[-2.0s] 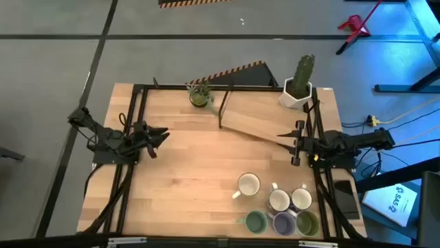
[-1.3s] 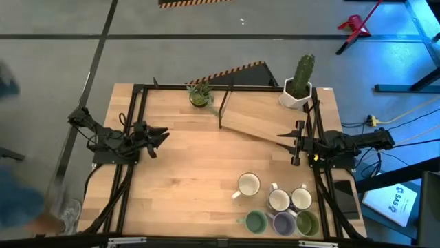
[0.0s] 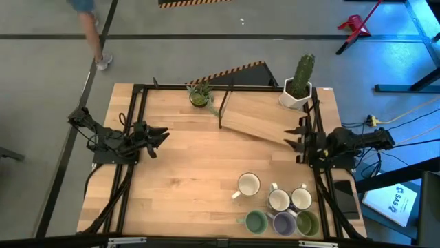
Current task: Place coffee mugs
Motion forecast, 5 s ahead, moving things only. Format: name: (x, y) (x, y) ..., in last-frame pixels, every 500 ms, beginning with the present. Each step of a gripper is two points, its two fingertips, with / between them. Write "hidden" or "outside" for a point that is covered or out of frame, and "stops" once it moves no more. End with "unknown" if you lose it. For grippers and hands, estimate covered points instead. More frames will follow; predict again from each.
white and grey patterned mug: (278, 200) (278, 200) (278, 200) (278, 200) (278, 200) (278, 200) (278, 200) (278, 197) (277, 180) (268, 148) (254, 113)
robot's left gripper: (166, 129)/(168, 134) (166, 128)/(167, 131) (156, 119)/(152, 120) (151, 110)/(148, 113) (154, 109)/(152, 112) stops
robot's right gripper: (285, 139)/(285, 132) (326, 120)/(326, 112) (317, 121)/(317, 110) (301, 171)/(297, 164) (276, 187)/(273, 180) (277, 189)/(274, 180) (281, 195)/(280, 184) (281, 194)/(281, 189) (272, 175)/(272, 175) (267, 140)/(267, 140) (257, 103)/(257, 103)

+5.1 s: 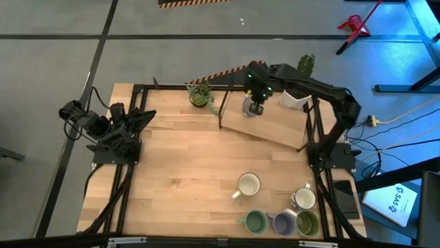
white and grey patterned mug: (251, 106) (244, 102) (243, 97) (243, 96) (240, 94) stops
robot's right gripper: (253, 99)/(253, 99) (248, 93)/(248, 93) (247, 91)/(247, 91) (246, 91)/(246, 91) (242, 89)/(242, 89) (242, 88)/(242, 88) (242, 89)/(243, 88) (242, 90)/(244, 88) (242, 85)/(245, 80) (256, 113)/(257, 106) (259, 165)/(256, 158)

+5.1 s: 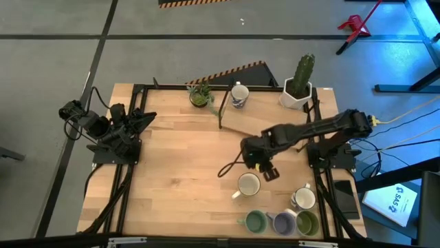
yellow and white mug: (247, 185) (247, 185) (248, 184) (246, 172) (242, 148) (239, 124) (239, 119) stops
robot's right gripper: (256, 170)/(253, 163) (251, 176)/(248, 169) (251, 177)/(248, 170) (251, 174)/(251, 173) (241, 133)/(241, 133) (245, 114)/(245, 114) (243, 113)/(243, 113) (245, 109)/(245, 109) (243, 109)/(244, 108) (241, 109)/(245, 105) (234, 117)/(236, 112)

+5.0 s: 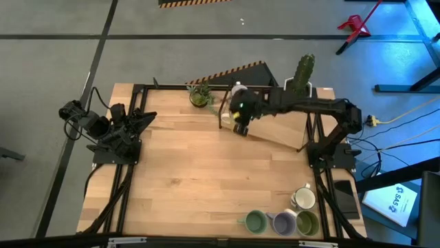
robot's right gripper: (234, 117)/(236, 112) (239, 124)/(240, 121) (240, 125)/(240, 124) (239, 125)/(239, 119) (239, 126)/(239, 122) (239, 125)/(239, 124) (236, 123)/(236, 123) (232, 121)/(233, 120) (230, 118)/(232, 114) (229, 111)/(231, 107) (260, 162)/(260, 157)

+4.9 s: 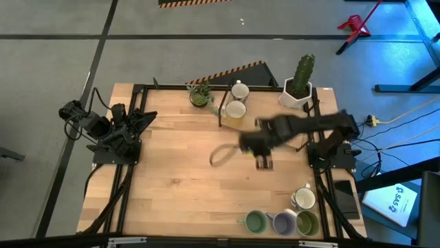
white mug with blue pattern: (303, 198) hidden hidden hidden (302, 191) (285, 156) (267, 121) (266, 108) stops
robot's right gripper: (257, 150)/(257, 145) (295, 194)/(296, 187) (297, 211)/(301, 201) (295, 208)/(300, 199) (295, 201)/(296, 201) (276, 187)/(276, 187) (267, 129)/(267, 128) (265, 113)/(265, 113) stops

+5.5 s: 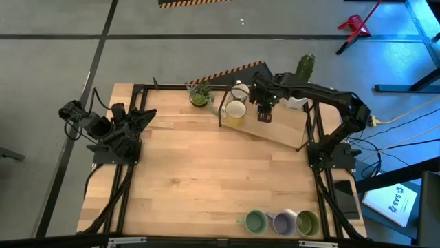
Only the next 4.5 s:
purple mug: (283, 223) (283, 223) (283, 223) (283, 222) (280, 215) (278, 208) (277, 193) (285, 147) (291, 123) (293, 118)
robot's right gripper: (259, 110)/(260, 105) (266, 119)/(267, 113) (286, 194)/(286, 186) (288, 214)/(288, 206) (286, 215)/(285, 207) (282, 215)/(282, 213) (275, 189)/(275, 189) (287, 141)/(287, 141) (295, 115)/(295, 115) (295, 110)/(295, 110)

